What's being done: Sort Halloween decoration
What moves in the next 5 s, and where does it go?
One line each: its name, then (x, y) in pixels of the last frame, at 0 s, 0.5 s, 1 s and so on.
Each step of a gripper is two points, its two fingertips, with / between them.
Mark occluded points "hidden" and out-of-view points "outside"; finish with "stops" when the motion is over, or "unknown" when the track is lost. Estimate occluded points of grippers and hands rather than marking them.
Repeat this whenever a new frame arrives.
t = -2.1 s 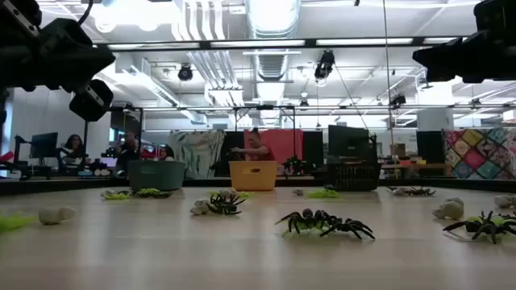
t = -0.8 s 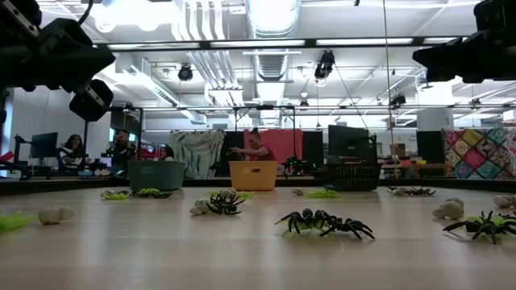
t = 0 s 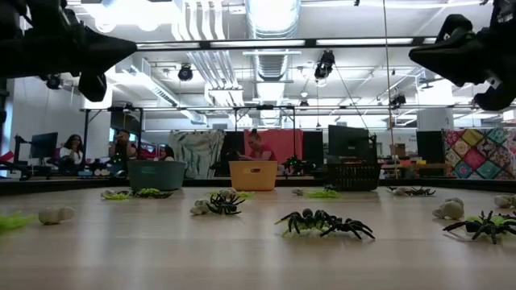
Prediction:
robot's left gripper: (138, 49)/(138, 49) (152, 81)/(152, 81) (164, 88)/(164, 88) (171, 98)/(171, 98) (178, 43)/(178, 43) outside outside (227, 15)/(227, 15) (235, 44)/(235, 44) (236, 41)/(236, 41) (236, 40)/(236, 40)
robot's right gripper: (409, 71)/(408, 70) (416, 44)/(414, 46) (394, 93)/(394, 95) (403, 135)/(404, 137) (391, 120)/(391, 122) (377, 78)/(377, 80) (370, 66)/(369, 68) (364, 98)/(363, 98) (351, 137)/(351, 136) (338, 150)/(337, 149) (333, 157)/(330, 156)

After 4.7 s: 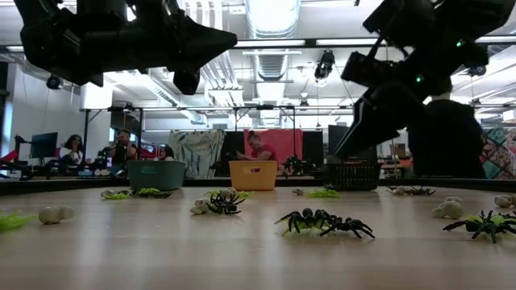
green toy bug: (321, 193) (321, 193) (321, 193) (320, 193) (319, 193) (319, 193) (319, 193) (317, 193) (314, 193) (310, 193) (310, 193)
robot's left gripper: (236, 40)/(236, 40) (236, 41)/(236, 41) (237, 49)/(237, 49) (237, 54)/(237, 54) (236, 64)/(236, 64) stops
robot's right gripper: (338, 159)/(336, 157) (338, 164)/(336, 162) (347, 168)/(347, 168) (328, 151)/(330, 153) (344, 166)/(346, 167) (336, 164)/(338, 164) (334, 167)/(336, 167) (333, 191)/(335, 189) (334, 190)/(334, 190) (327, 167)/(327, 167) (338, 173)/(337, 173)

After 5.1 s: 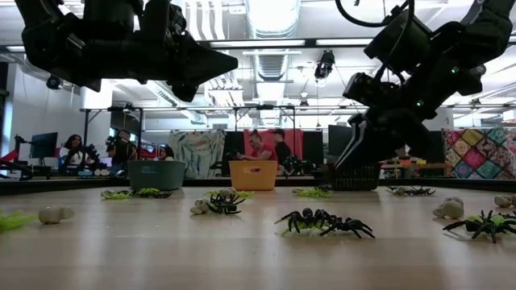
black toy spider: (322, 190) (322, 190) (322, 190) (322, 190) (319, 190) (317, 190) (314, 190) stops
green toy bug: (320, 194) (320, 194) (320, 194) (320, 194) (318, 194) (316, 194) (314, 194) (313, 193) (313, 193) (312, 193) (308, 193)
robot's right gripper: (338, 174)/(336, 172) (340, 189)/(335, 183) (336, 188)/(334, 184) (332, 185)/(330, 182) (328, 194)/(327, 191) (328, 195)/(327, 193) (326, 189)/(326, 189) (323, 170)/(323, 170) (307, 175)/(305, 172) (317, 191)/(315, 186) (317, 191)/(316, 189)

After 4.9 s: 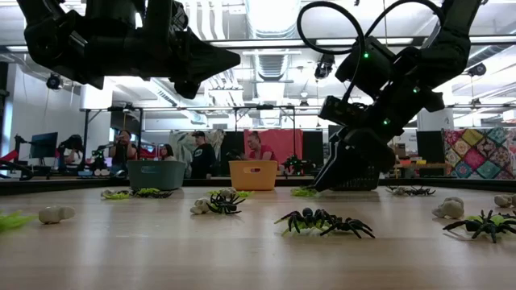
black toy spider: (310, 189) (310, 189) (328, 189) stops
green toy bug: (309, 193) (307, 193) (323, 195) stops
robot's left gripper: (239, 60)/(239, 60) (239, 60)/(239, 60) (239, 60)/(239, 60) (239, 61)/(239, 61) (239, 60)/(239, 60) (239, 59)/(239, 59) (245, 73)/(245, 73) (264, 87)/(264, 87) (269, 97)/(269, 97) (298, 147)/(298, 147) (316, 178)/(316, 178)
robot's right gripper: (317, 191)/(316, 188) (317, 190)/(317, 190) (342, 188)/(342, 188) (325, 164)/(325, 164) (337, 176)/(330, 173) (342, 191)/(330, 186) (340, 203)/(335, 202) (335, 187)/(335, 187) (341, 174)/(341, 174) (349, 176)/(349, 176) (347, 176)/(351, 179)

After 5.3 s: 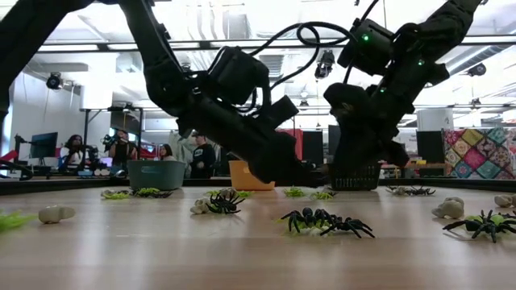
black toy spider: (327, 192) (327, 192) (327, 191) (327, 190) (327, 190) (327, 190) (327, 189) (327, 186) (324, 177) (319, 163) (288, 128)
small white toy skull: (399, 192) (399, 192) (399, 192) (399, 192) (399, 192) (399, 192) hidden (344, 190) stops
robot's left gripper: (316, 184)/(316, 184) (321, 180)/(321, 180) (322, 185)/(322, 185) (320, 194)/(320, 194) (320, 196)/(320, 196) (321, 196)/(321, 196) (321, 196)/(321, 196) (321, 196)/(321, 196) (321, 180)/(321, 180) (312, 163)/(312, 163) (256, 124)/(256, 124)
robot's right gripper: (334, 174)/(341, 179) (333, 173)/(345, 182) (331, 172)/(345, 182) (331, 172)/(345, 183) (332, 175)/(343, 185) (328, 190)/(339, 199) (328, 188)/(334, 194) (331, 190)/(331, 190) (325, 172)/(325, 172) (320, 162)/(320, 162) (288, 125)/(288, 125)

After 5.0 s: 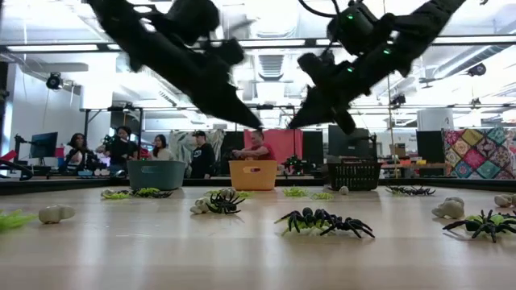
black toy spider: (288, 128) (259, 138) hidden hidden hidden hidden hidden hidden hidden hidden hidden
robot's left gripper: (256, 124)/(256, 124) (205, 71)/(205, 71) (194, 72)/(194, 72) (197, 81)/(197, 81) (198, 90)/(198, 90) (199, 85)/(199, 85) (210, 96)/(210, 96) (215, 102)/(215, 102) (234, 141)/(235, 138) (228, 182)/(230, 183) (227, 191)/(229, 193)
robot's right gripper: (288, 125)/(288, 125) (256, 133)/(256, 133) (250, 156)/(250, 156) (252, 141)/(253, 142) (280, 94)/(280, 94) (311, 91)/(311, 92) (314, 93)/(313, 94) (317, 109)/(317, 113) (329, 108)/(329, 113) (337, 123)/(337, 126) (338, 126)/(338, 129)

